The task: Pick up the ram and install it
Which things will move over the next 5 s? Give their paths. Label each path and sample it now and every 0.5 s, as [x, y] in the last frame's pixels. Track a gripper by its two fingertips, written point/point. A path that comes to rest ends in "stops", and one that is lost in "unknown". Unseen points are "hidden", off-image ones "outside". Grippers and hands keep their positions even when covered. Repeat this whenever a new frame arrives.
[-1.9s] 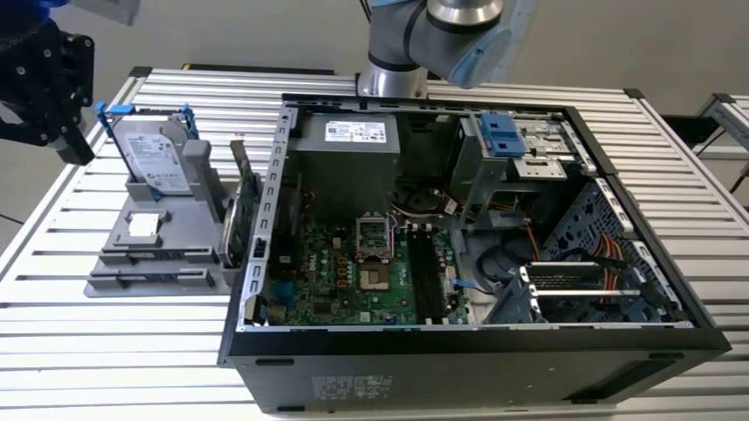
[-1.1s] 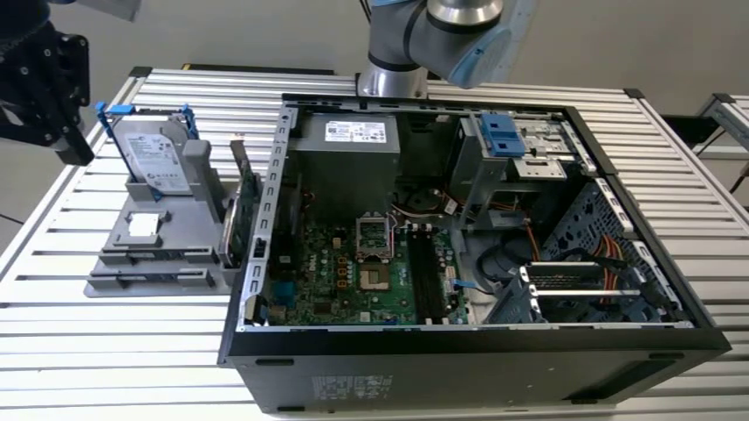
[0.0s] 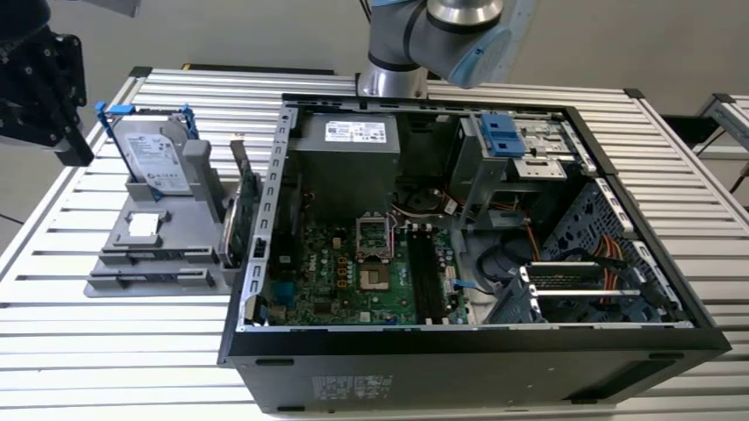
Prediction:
gripper: [79, 160]/[79, 160] [79, 160]/[79, 160] [79, 161]/[79, 161] [79, 161]/[79, 161] [79, 161]/[79, 161] [87, 120]/[56, 185] [87, 120]/[56, 185] [87, 120]/[56, 185] [88, 122]/[57, 186] [90, 124]/[59, 188] [92, 126]/[62, 191]

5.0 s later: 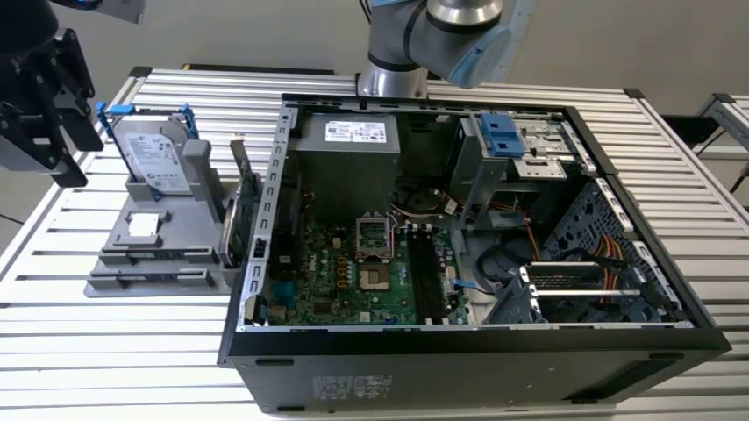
gripper: [92, 126]/[62, 191] [93, 128]/[63, 192] [95, 130]/[65, 194] [97, 133]/[67, 197] [98, 135]/[69, 199] [100, 137]/[71, 200] [101, 139]/[73, 202] [103, 141]/[75, 204] [104, 142]/[77, 205] stops

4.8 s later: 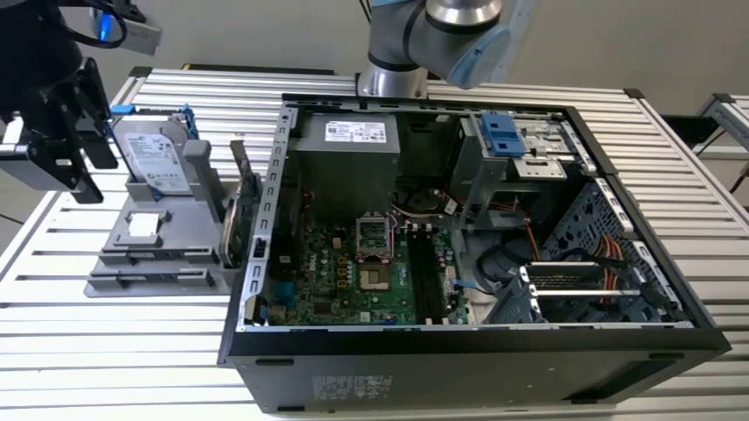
gripper: [107, 145]/[80, 208] [108, 147]/[82, 209] [110, 149]/[83, 211] [111, 152]/[85, 213] [113, 154]/[87, 215] [114, 156]/[89, 217] [115, 158]/[90, 218] [117, 160]/[92, 220] [118, 162]/[93, 222] stops

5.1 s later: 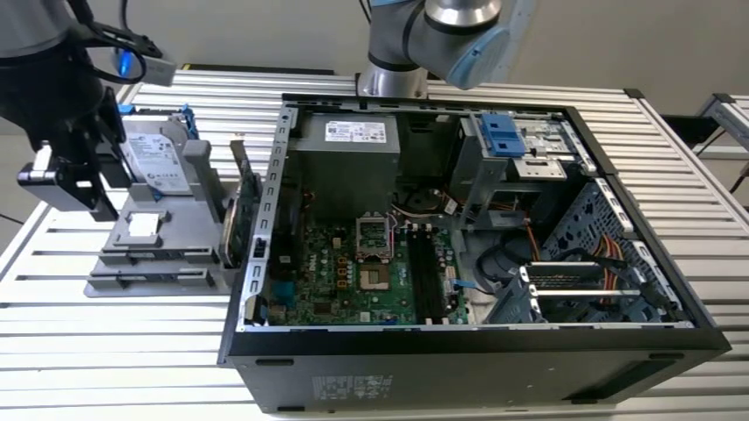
gripper: [120, 166]/[96, 226] [122, 168]/[98, 227] [123, 170]/[99, 229] [124, 171]/[101, 230] [125, 173]/[102, 232] [126, 174]/[104, 233] [127, 176]/[105, 235] [128, 178]/[106, 236] [129, 180]/[107, 238] [130, 182]/[109, 240] [132, 185]/[110, 243]

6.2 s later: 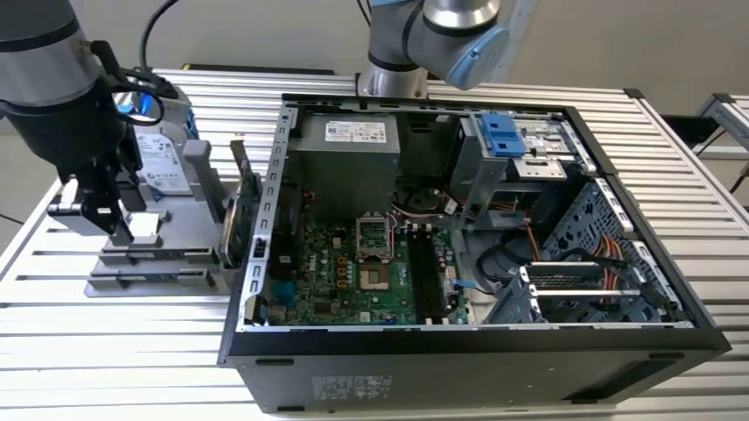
gripper: [136, 191]/[114, 249] [139, 194]/[117, 251] [141, 197]/[120, 255] [143, 201]/[122, 258] [145, 205]/[124, 263] [146, 209]/[126, 267] [148, 213]/[127, 271] [148, 217]/[128, 276] [149, 223]/[128, 282] [149, 228]/[129, 288] [150, 233]/[130, 293]

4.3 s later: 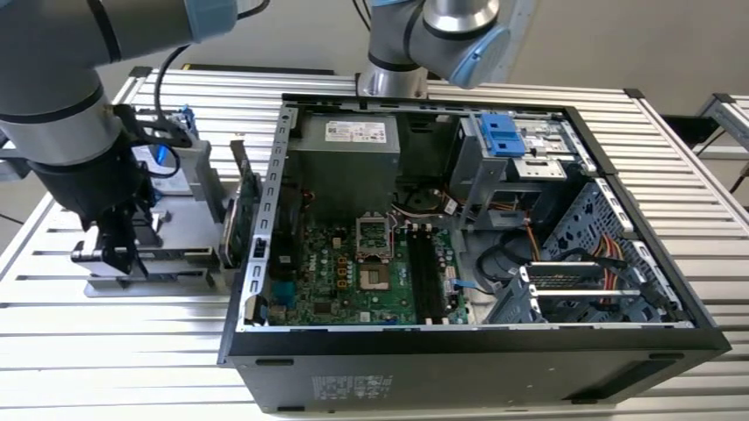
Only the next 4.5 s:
gripper: [149, 226]/[129, 286] [150, 231]/[129, 291] [152, 235]/[131, 294] [155, 238]/[133, 298] [156, 241]/[135, 300] [158, 242]/[137, 301] [160, 244]/[139, 302] stops

